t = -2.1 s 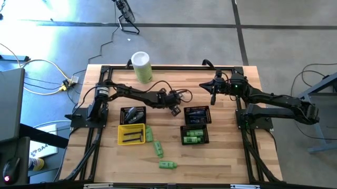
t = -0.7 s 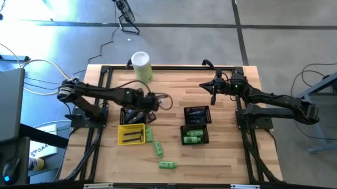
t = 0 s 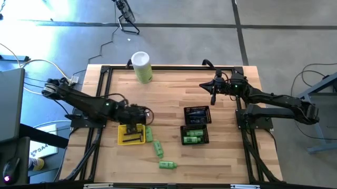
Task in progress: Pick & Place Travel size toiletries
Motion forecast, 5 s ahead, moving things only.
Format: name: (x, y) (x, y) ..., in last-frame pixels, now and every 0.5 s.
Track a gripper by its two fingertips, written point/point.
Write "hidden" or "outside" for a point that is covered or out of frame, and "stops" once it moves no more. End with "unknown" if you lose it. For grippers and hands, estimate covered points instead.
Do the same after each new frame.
dark disposable razor: (141, 114) (133, 125) (132, 129) (132, 133) stops
robot's left gripper: (136, 116)/(137, 118) (129, 129)/(129, 130) (128, 133)/(128, 135) (128, 133)/(128, 135) (133, 133)/(133, 135) (141, 127)/(141, 129) (147, 117)/(147, 119) (148, 104)/(149, 106) (145, 93)/(146, 94) (150, 88)/(151, 89) (150, 82)/(151, 84)

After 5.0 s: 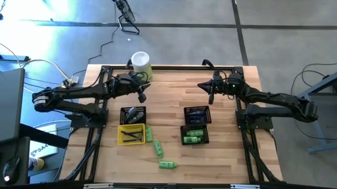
robot's left gripper: (150, 82)/(151, 84) (144, 83)/(145, 85) (141, 87)/(142, 89) (135, 89)/(136, 92) (133, 91)/(133, 93) stops
robot's right gripper: (197, 84)/(197, 84) (194, 87)/(194, 87) (194, 88)/(194, 88) (191, 90)/(191, 90) (176, 95)/(176, 95) (167, 103)/(167, 103) (160, 122)/(160, 122) (159, 126)/(159, 126) (160, 133)/(160, 133) (165, 150)/(165, 150) (164, 152)/(163, 150)

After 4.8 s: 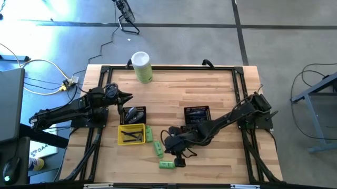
small green bottle: (167, 165) (167, 165) (167, 165) (167, 165) (167, 165) (169, 170) (171, 174) stops
robot's right gripper: (165, 152)/(165, 152) (161, 155)/(160, 147) (161, 157)/(160, 145) (162, 159)/(162, 148) (166, 161)/(166, 150) (166, 166)/(167, 155) (165, 164)/(166, 153) (162, 168)/(163, 159) (167, 173)/(166, 170) (170, 175)/(170, 175) (169, 180)/(169, 180)

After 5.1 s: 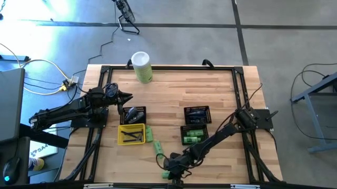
small green bottle: (171, 175) (171, 175) (171, 175) (170, 174) (169, 171) (166, 166) (165, 163) stops
robot's right gripper: (169, 180)/(169, 180) (170, 178)/(170, 178) (170, 178)/(170, 178) (170, 177)/(170, 177) (168, 177)/(168, 177) (166, 172)/(166, 172) (164, 168)/(164, 168) (164, 153)/(164, 153) (166, 152)/(166, 152) (167, 155)/(167, 155) (164, 155)/(165, 149)

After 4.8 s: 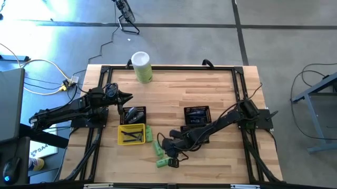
small green bottle: (165, 163) (165, 163) (165, 163) (165, 163) (165, 163) (165, 163) (165, 162) (165, 161) (165, 160) (176, 150) (187, 140)
robot's right gripper: (165, 154)/(165, 152) (163, 158)/(164, 147) (165, 164)/(165, 152) (166, 166)/(166, 155) (166, 166)/(166, 155) (166, 168)/(166, 156) (166, 166)/(166, 157) (166, 164)/(166, 157) (167, 164)/(167, 157) (170, 161)/(170, 155) (189, 146)/(191, 139)

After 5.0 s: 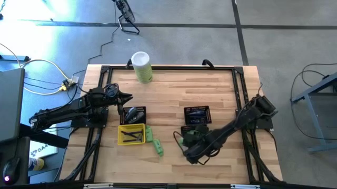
small green bottle: (187, 140) (189, 139) (190, 138) (192, 137) stops
robot's right gripper: (189, 146)/(191, 139) (194, 139)/(197, 133) (196, 137)/(199, 131) (194, 139)/(198, 132) (188, 134)/(190, 129) (175, 126)/(175, 126) (163, 113)/(163, 113) (166, 115)/(166, 115) (167, 118)/(167, 118) (164, 125)/(164, 125) (161, 127)/(161, 127)

